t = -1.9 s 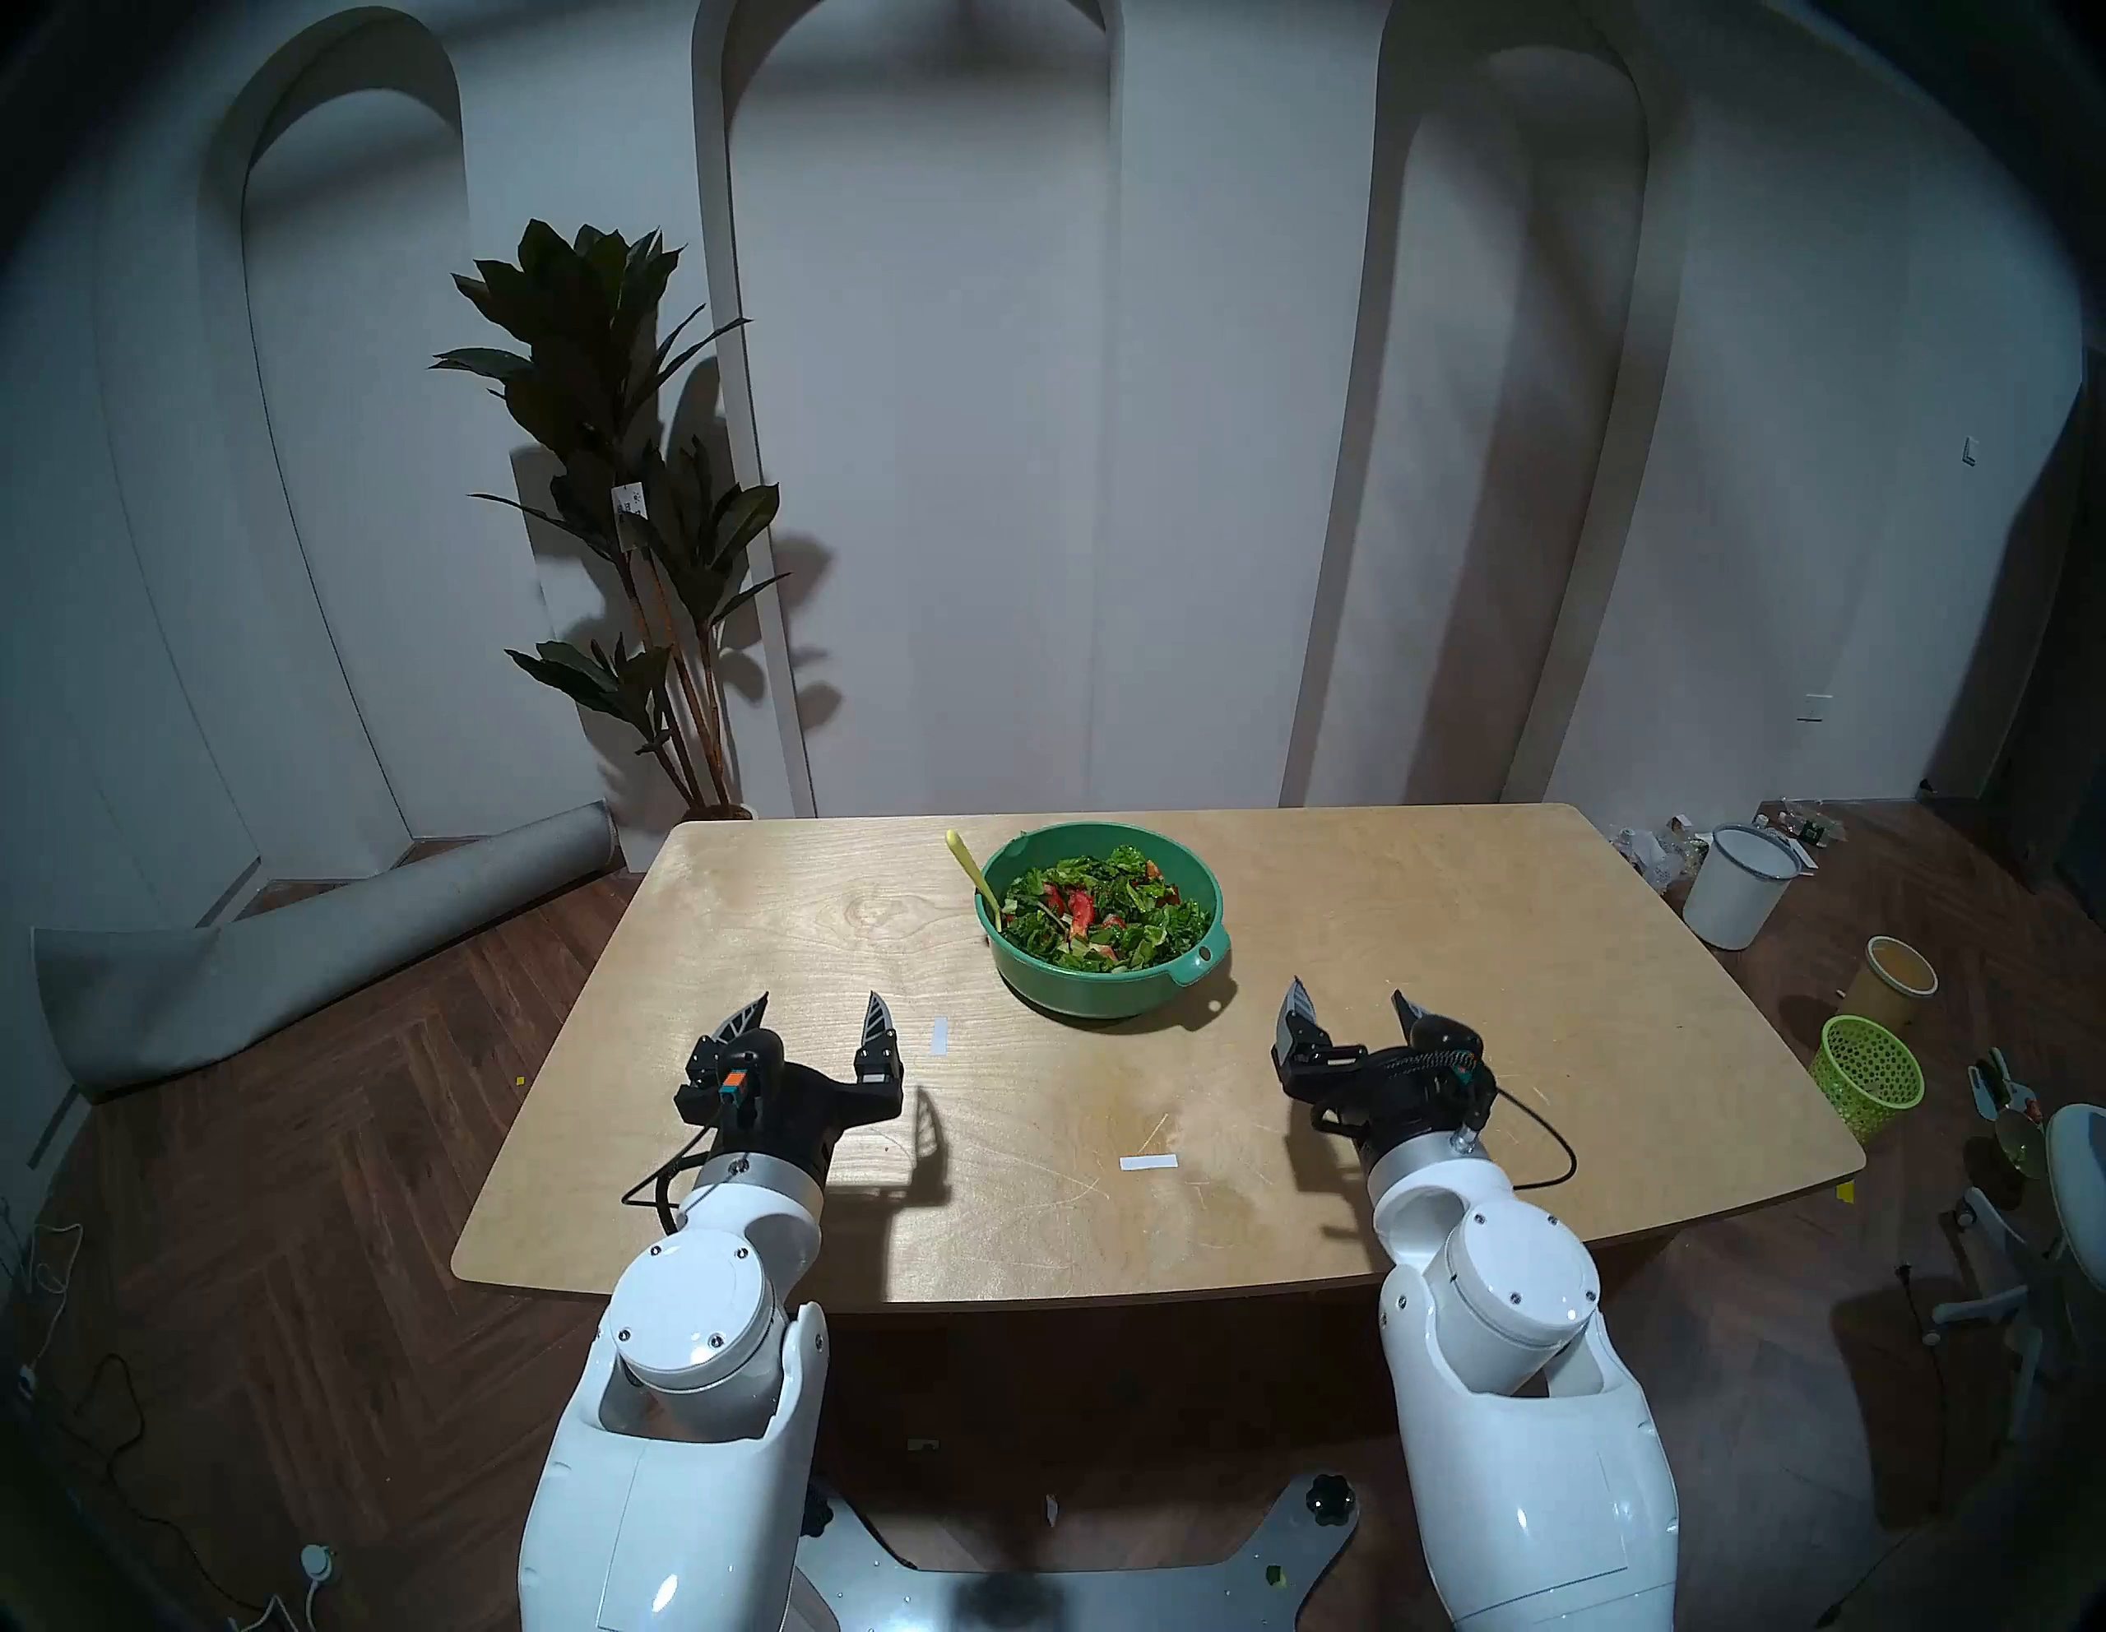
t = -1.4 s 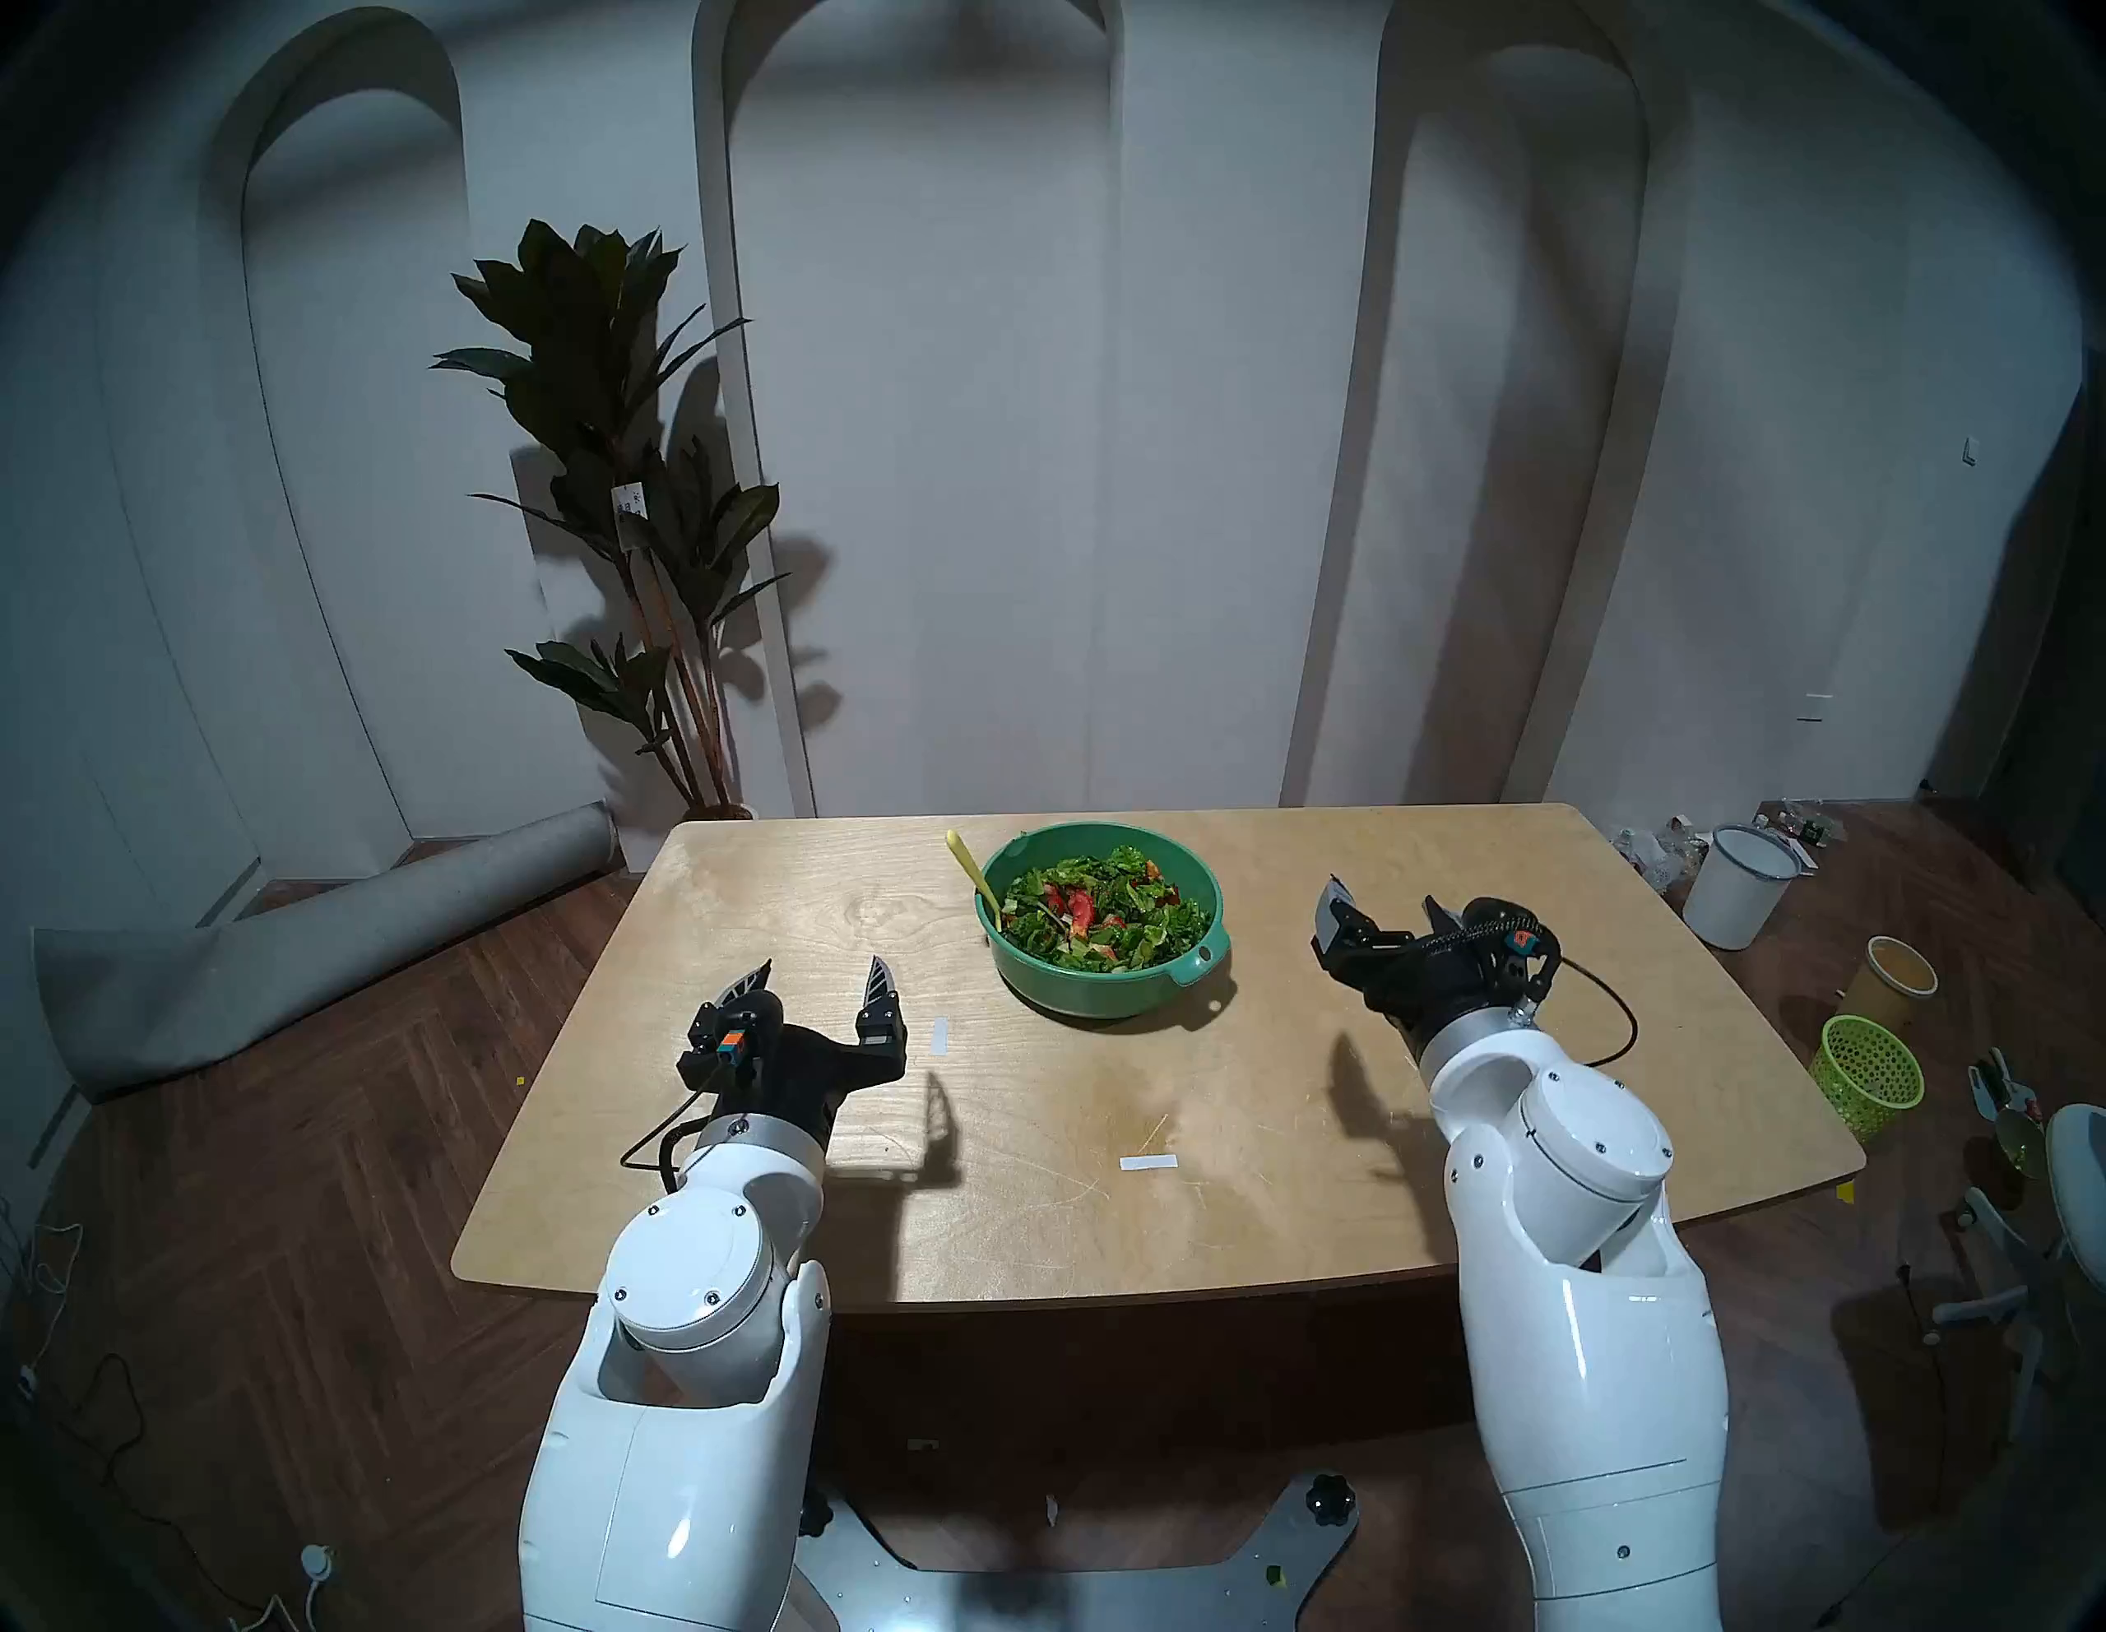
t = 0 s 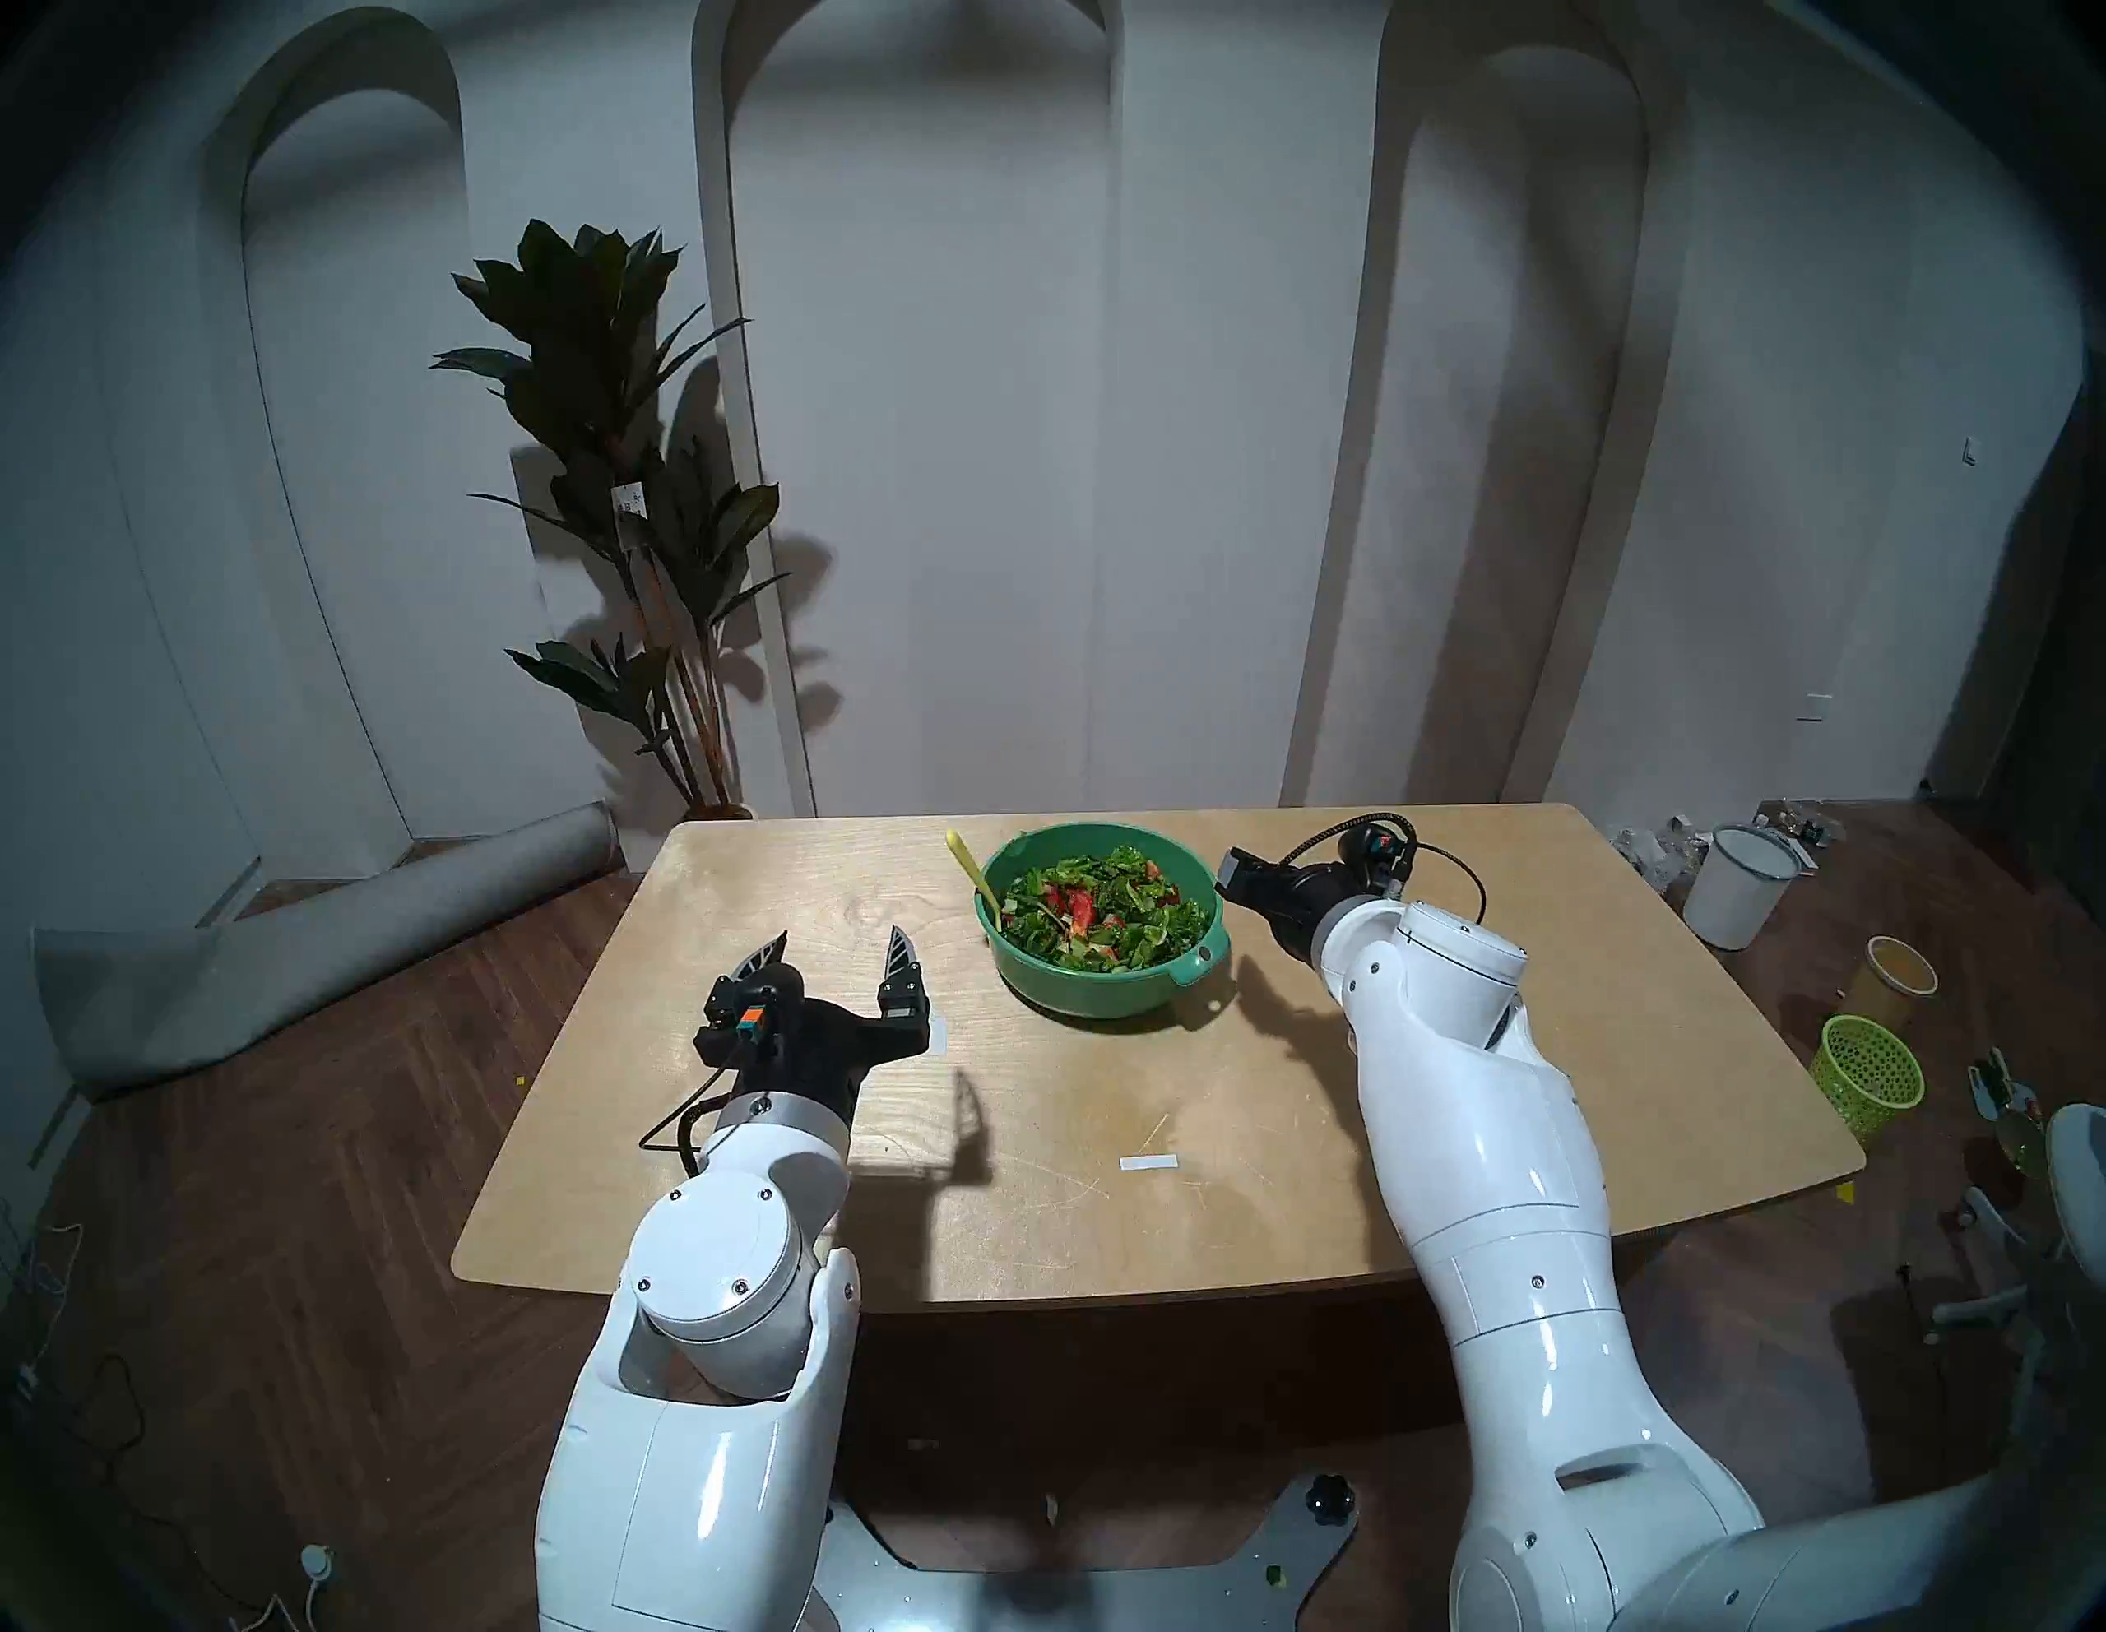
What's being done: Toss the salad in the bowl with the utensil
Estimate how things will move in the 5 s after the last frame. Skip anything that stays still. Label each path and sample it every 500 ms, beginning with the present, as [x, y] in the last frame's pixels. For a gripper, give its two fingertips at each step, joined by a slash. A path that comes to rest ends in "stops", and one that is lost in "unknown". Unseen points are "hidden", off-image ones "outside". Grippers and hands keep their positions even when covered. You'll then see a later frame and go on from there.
green salad bowl: [1099, 918] [1099, 918] [1099, 918] [1099, 918] [1084, 915] [1062, 904] stops
yellow-green utensil: [981, 882] [981, 882] [981, 882] [981, 882] [970, 877] [953, 859] stops
leafy salad with red pieces: [1099, 908] [1099, 908] [1099, 908] [1099, 908] [1085, 906] [1064, 894] stops
robot's left gripper: [782, 942]/[887, 934] [757, 930]/[864, 918] [738, 922]/[846, 908] [732, 915]/[842, 899] [727, 913]/[838, 896] [724, 918]/[836, 900] [723, 920]/[836, 902] [727, 919]/[839, 902] [728, 919]/[839, 901] [748, 916]/[853, 900] [835, 868]/[938, 871]
robot's right gripper: [1289, 885]/[1217, 858] [1254, 889]/[1184, 860] [1231, 891]/[1164, 859] [1213, 902]/[1148, 866] [1184, 897]/[1143, 872] [1158, 887]/[1136, 874] [1145, 879]/[1136, 874] stops

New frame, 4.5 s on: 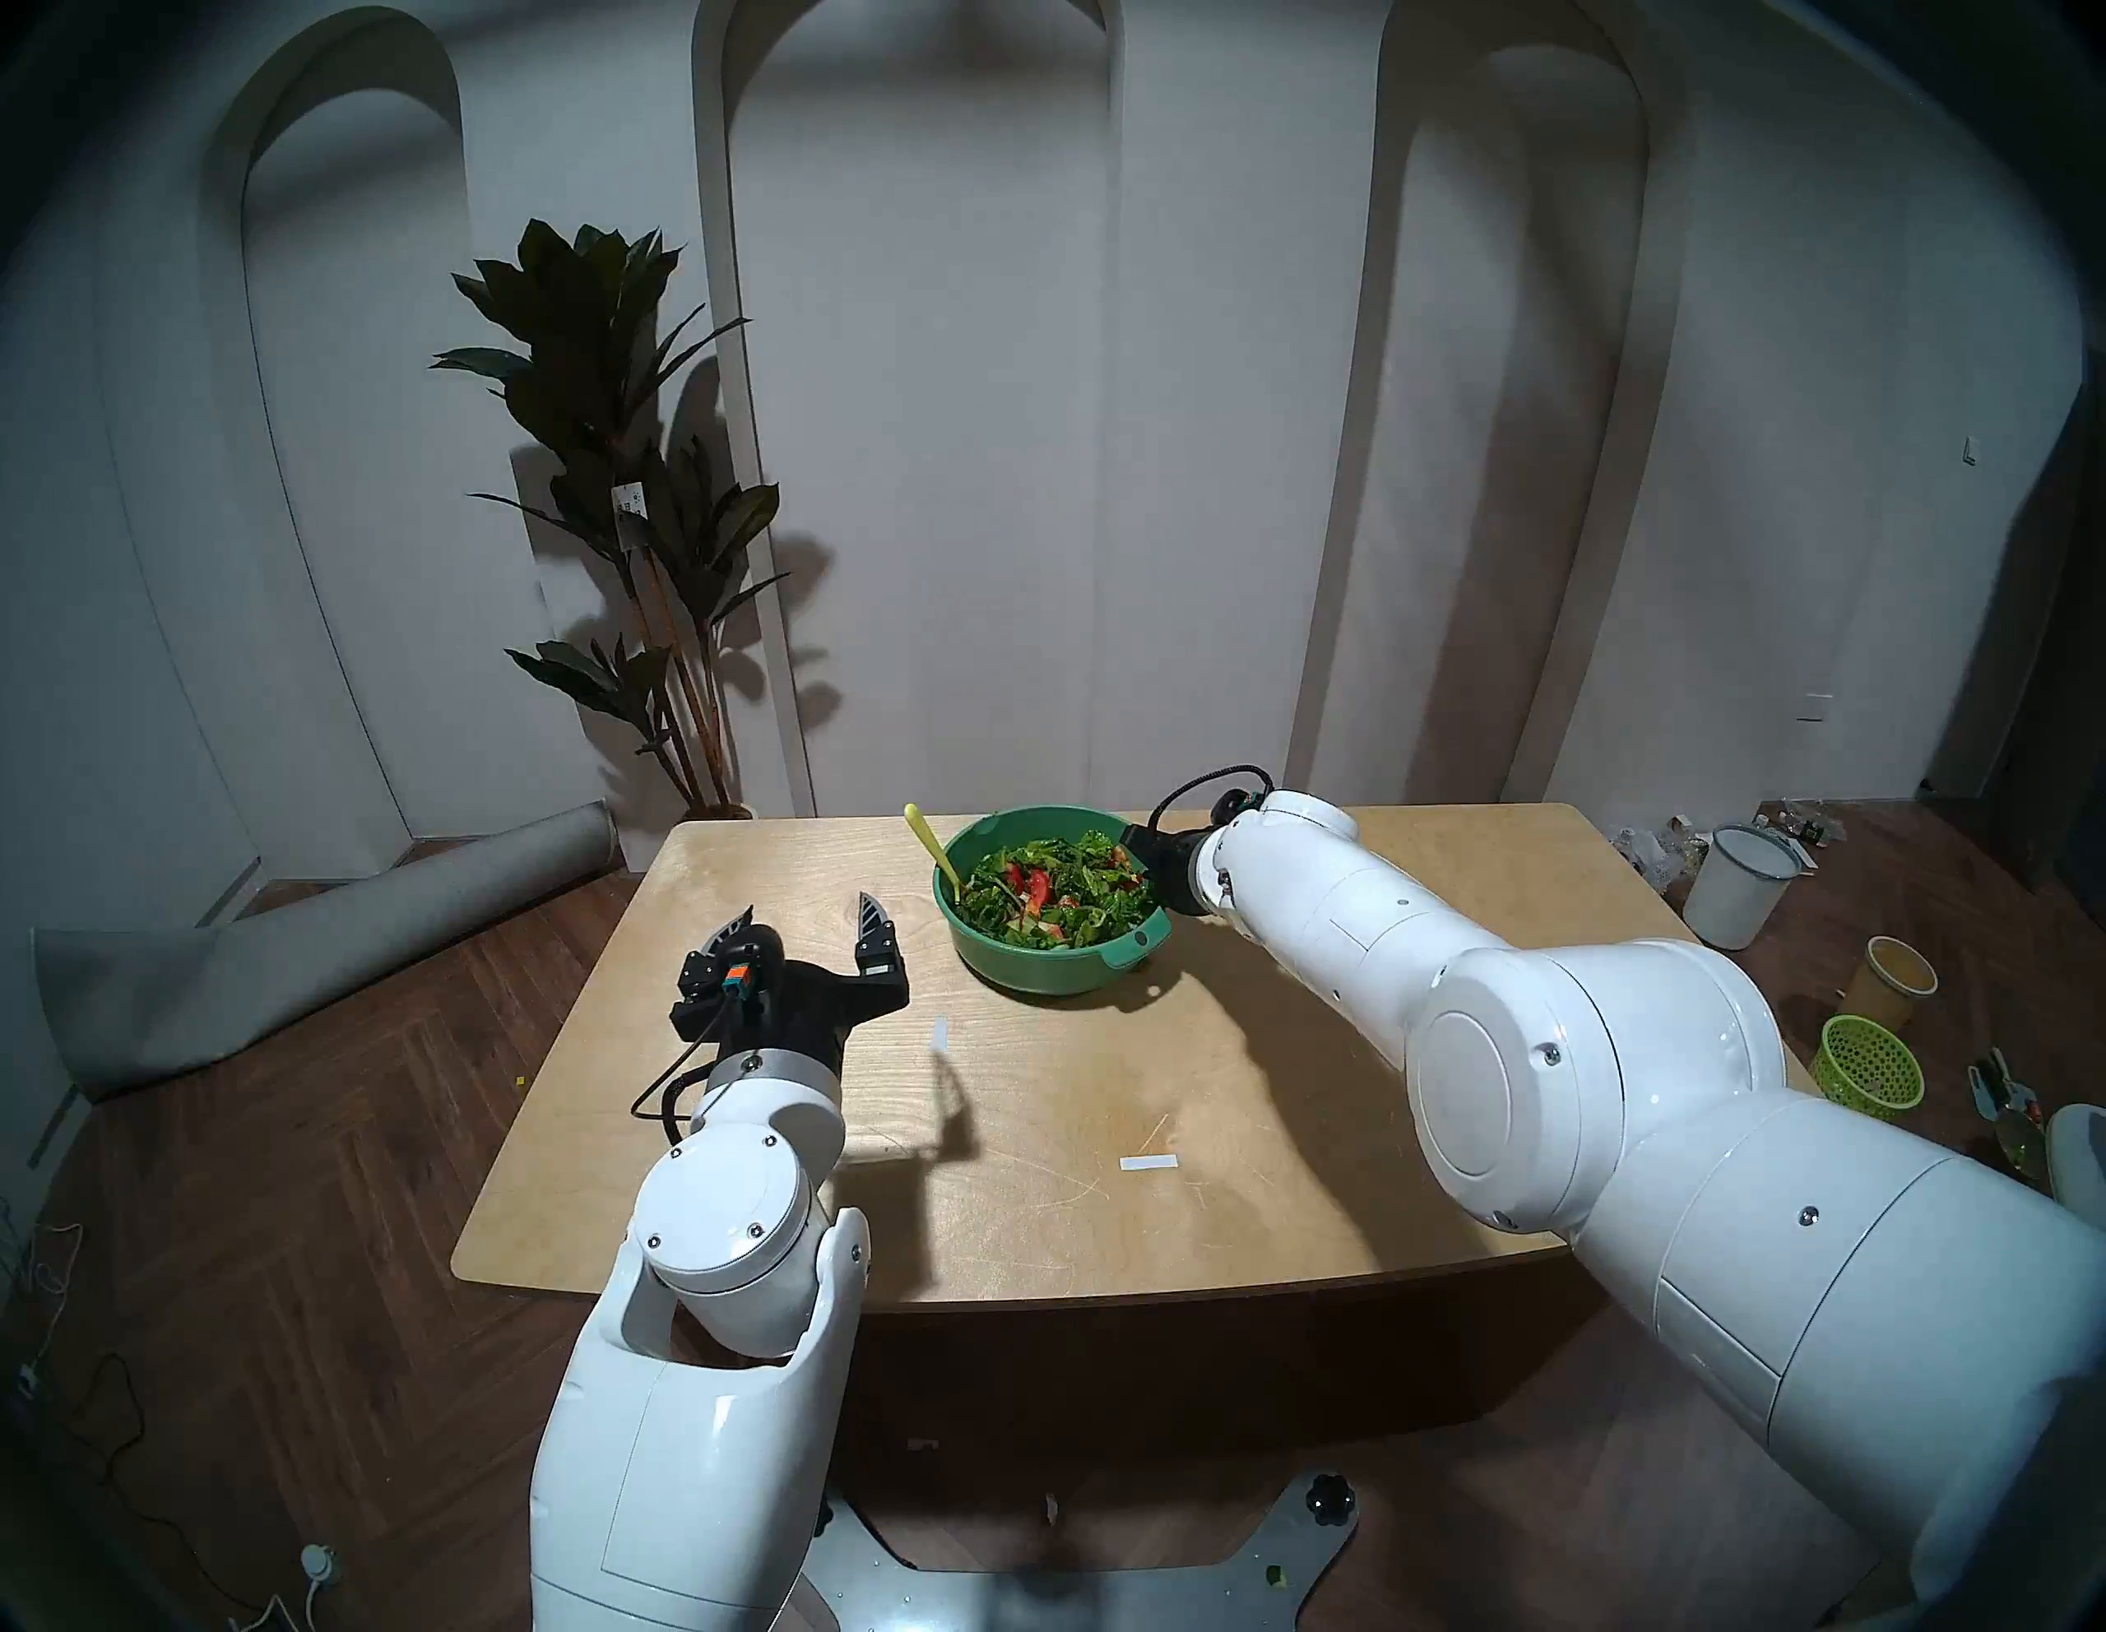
robot's left gripper: [748, 916]/[853, 900] [835, 868]/[938, 871] [870, 855]/[965, 859] [869, 859]/[956, 852] [873, 849]/[953, 832] [882, 839]/[957, 815] [892, 842]/[962, 814] [891, 847]/[944, 822] [890, 838]/[945, 811] [918, 816]/[922, 814] [934, 814]/[937, 812]

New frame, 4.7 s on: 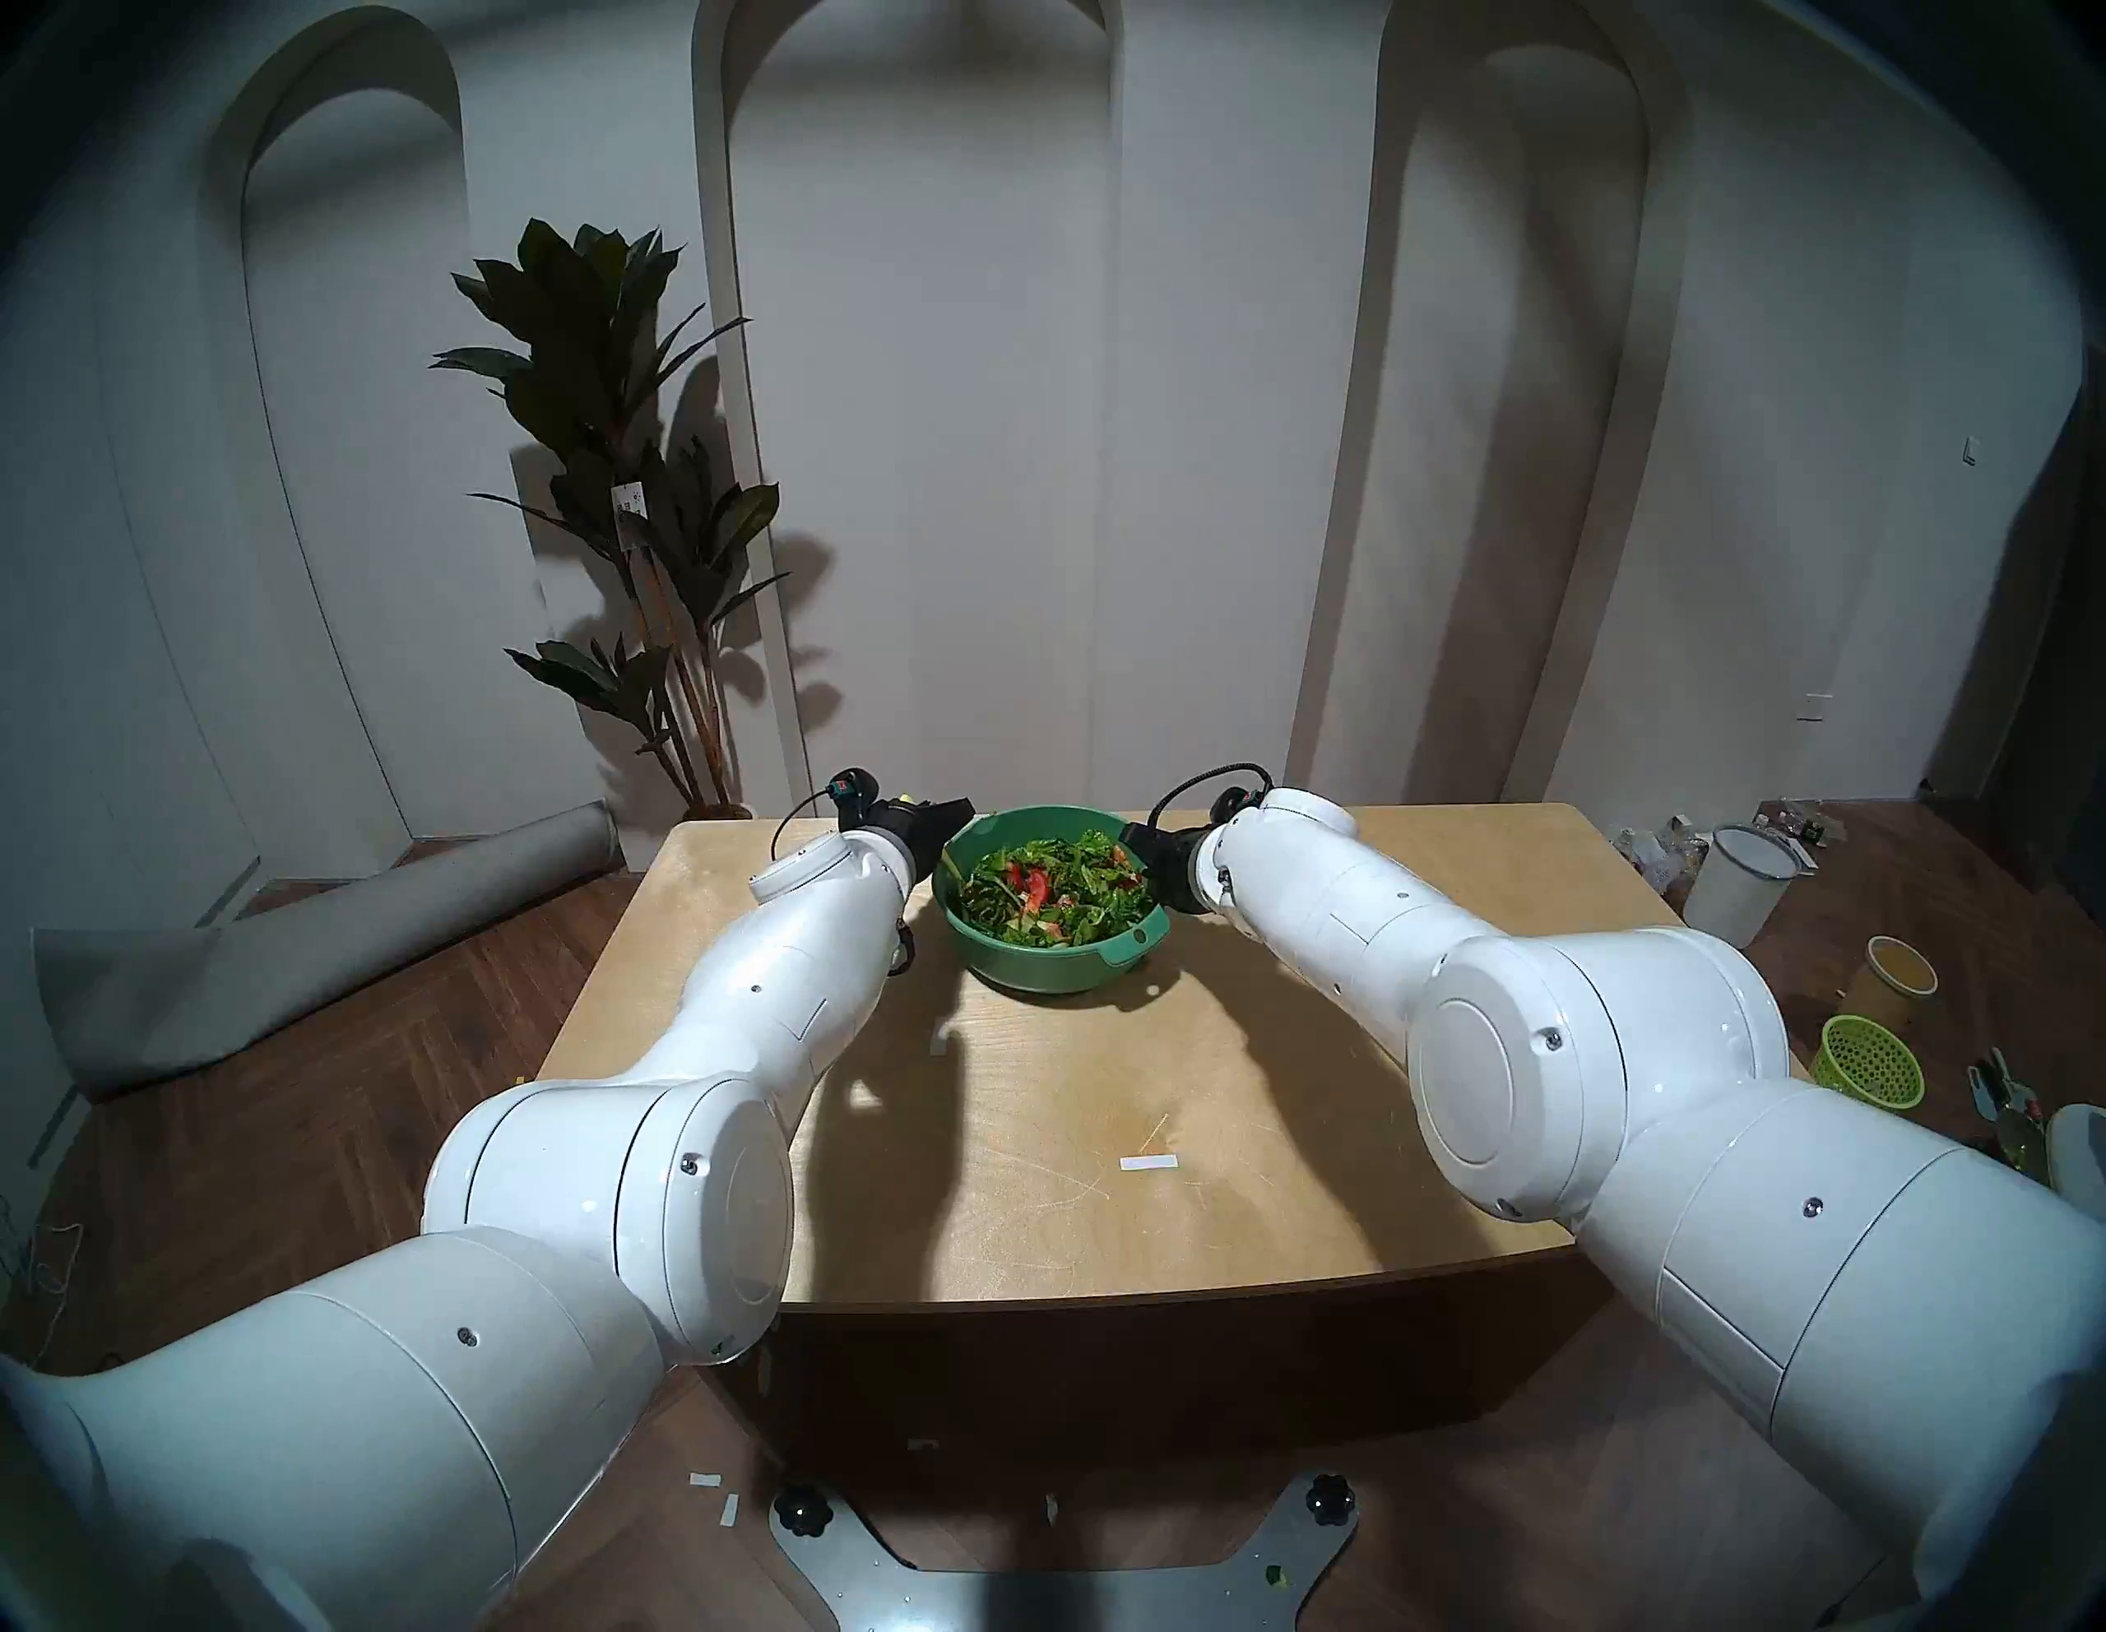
yellow-green utensil: [944, 855] [968, 860] [992, 864] [1037, 855] [1073, 809] [1063, 809] [1028, 826] [1024, 845] [1018, 831] [1014, 838] [1020, 851]
robot's left gripper: [921, 811]/[925, 809] [941, 816]/[944, 814] [967, 825]/[970, 824] [1010, 815]/[1013, 814] [1059, 757]/[1062, 756] [1060, 745]/[1063, 744] [1003, 754]/[1007, 753] [1011, 801]/[1015, 801] [1009, 768]/[1012, 768] [1005, 777]/[1008, 777] [1012, 808]/[1015, 808]

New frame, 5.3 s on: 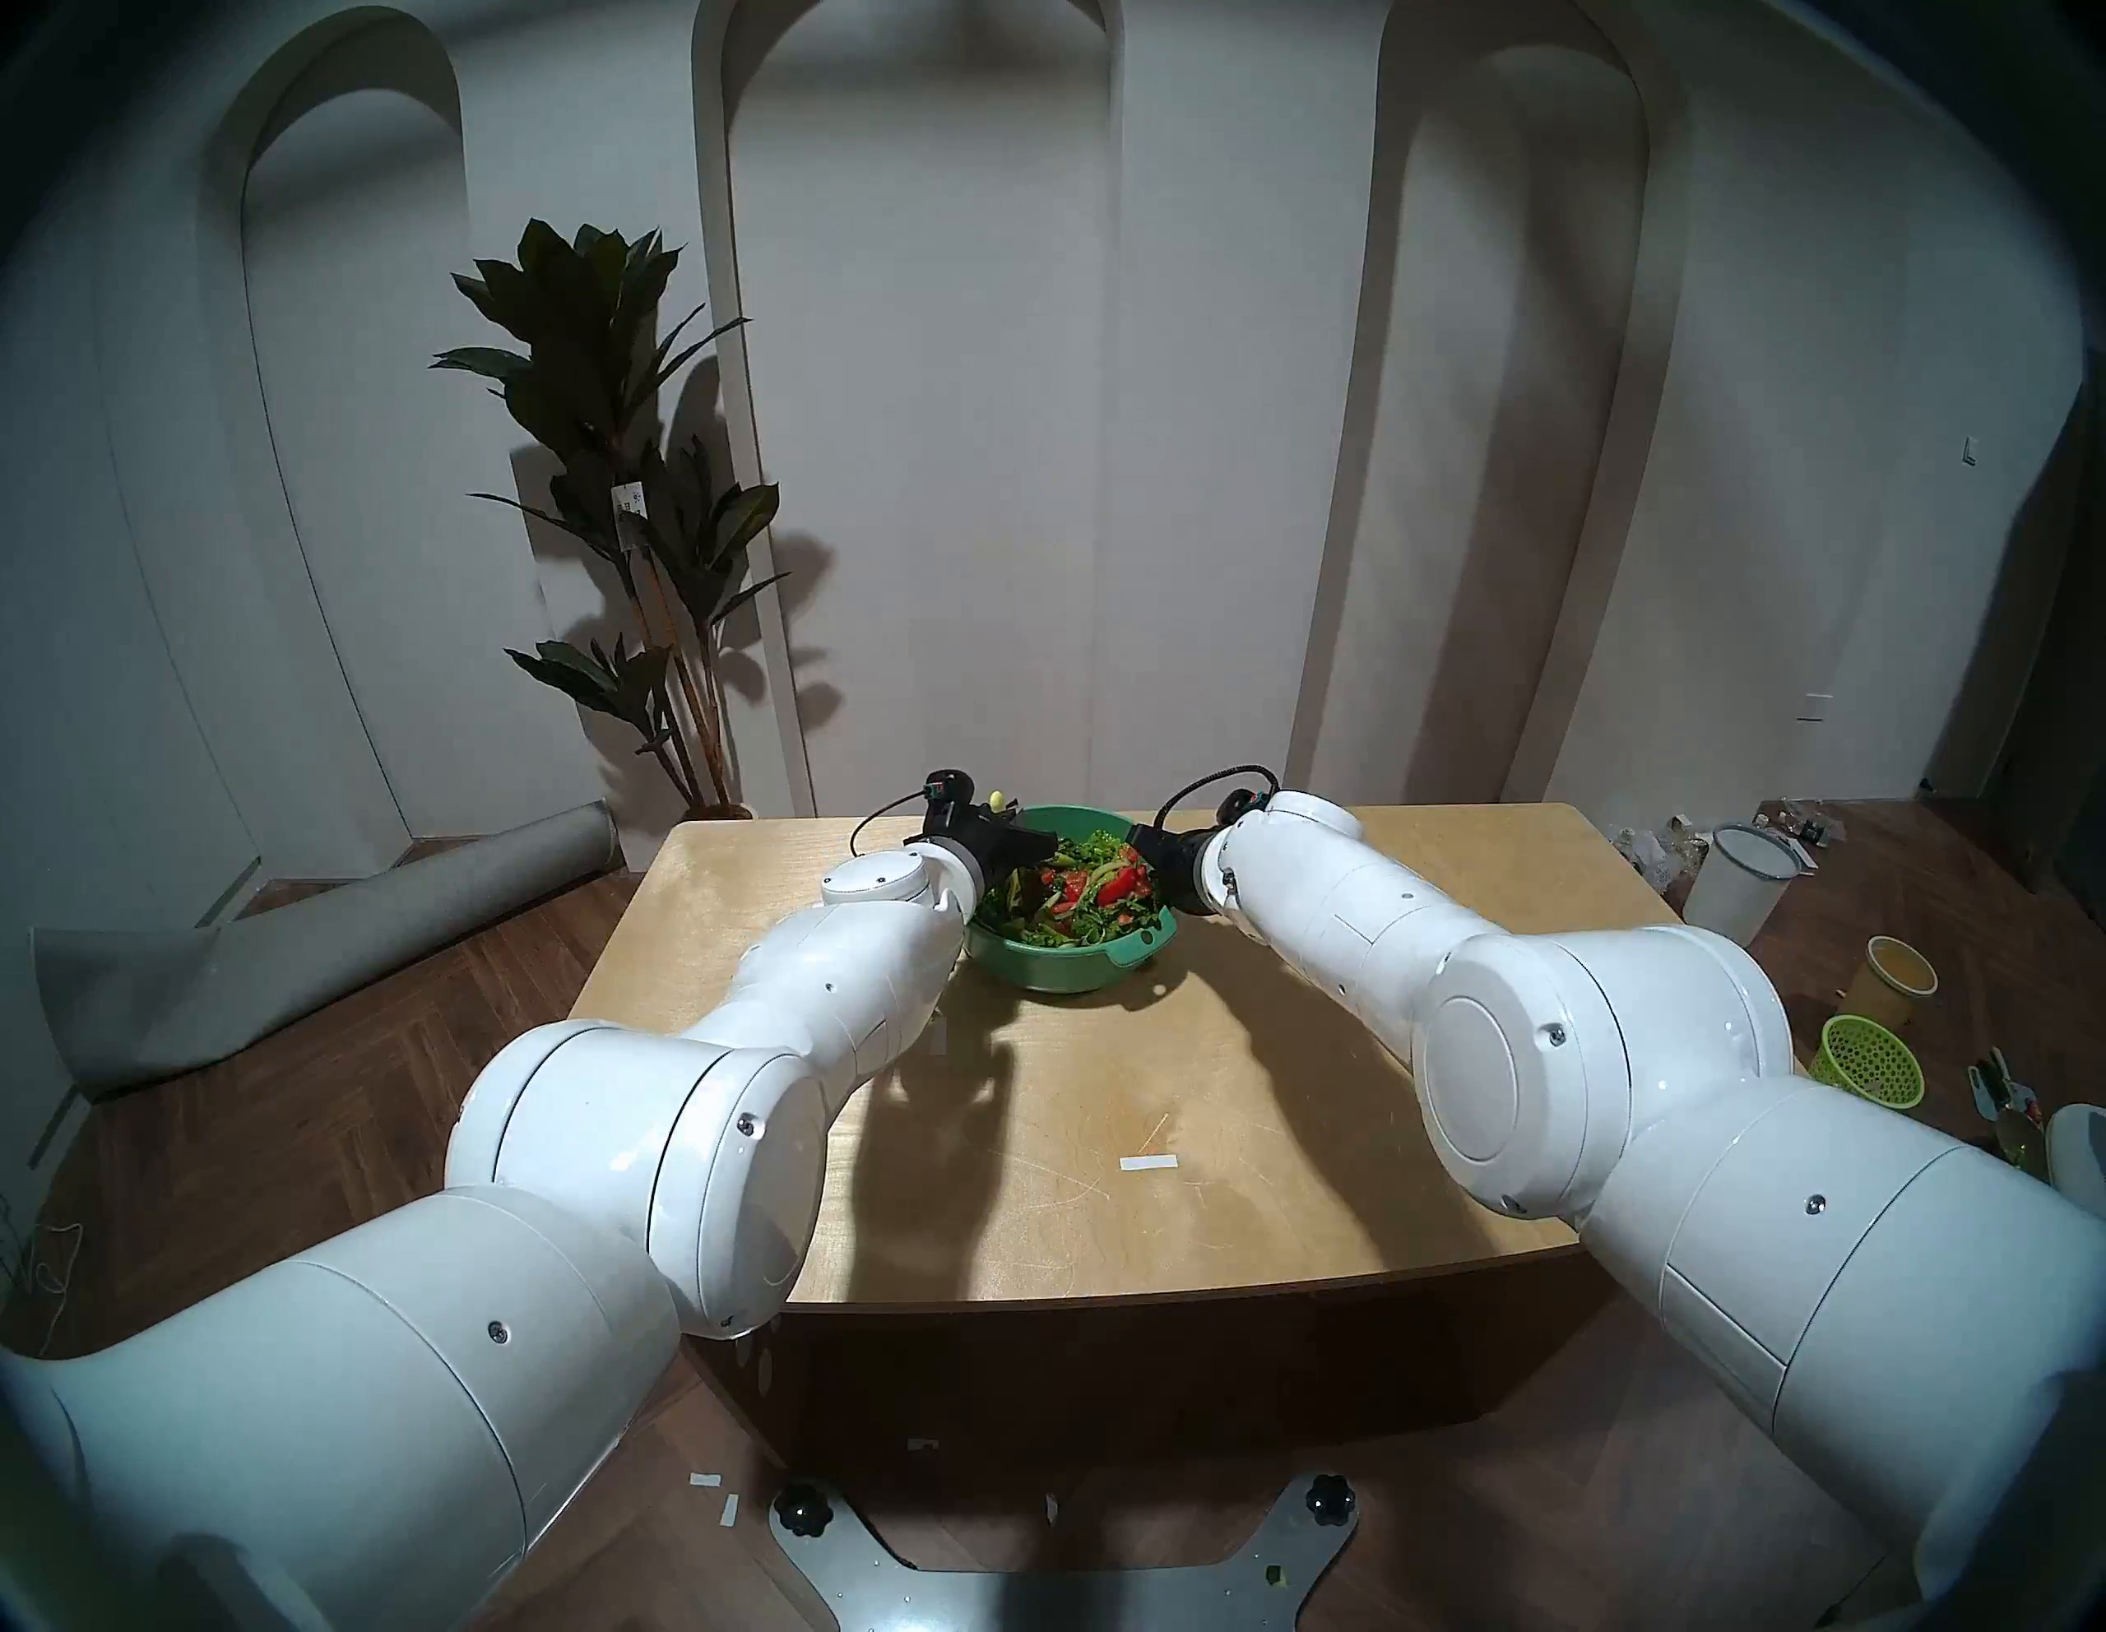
yellow-green utensil: [1020, 859] [1028, 865] [1055, 861] [1075, 837] [1058, 804] [1033, 821] [1013, 823] [999, 811] [1014, 818] [1008, 828] [984, 852]
robot's left gripper: [1009, 808]/[1011, 808] [1017, 816]/[1020, 815] [1041, 811]/[1044, 811] [1076, 775]/[1079, 775] [1071, 705]/[1074, 705] [1032, 769]/[1035, 769] [1017, 748]/[1019, 749] [1007, 740]/[1009, 741] [1024, 754]/[1027, 754] [1015, 766]/[1018, 767] [979, 805]/[982, 805]

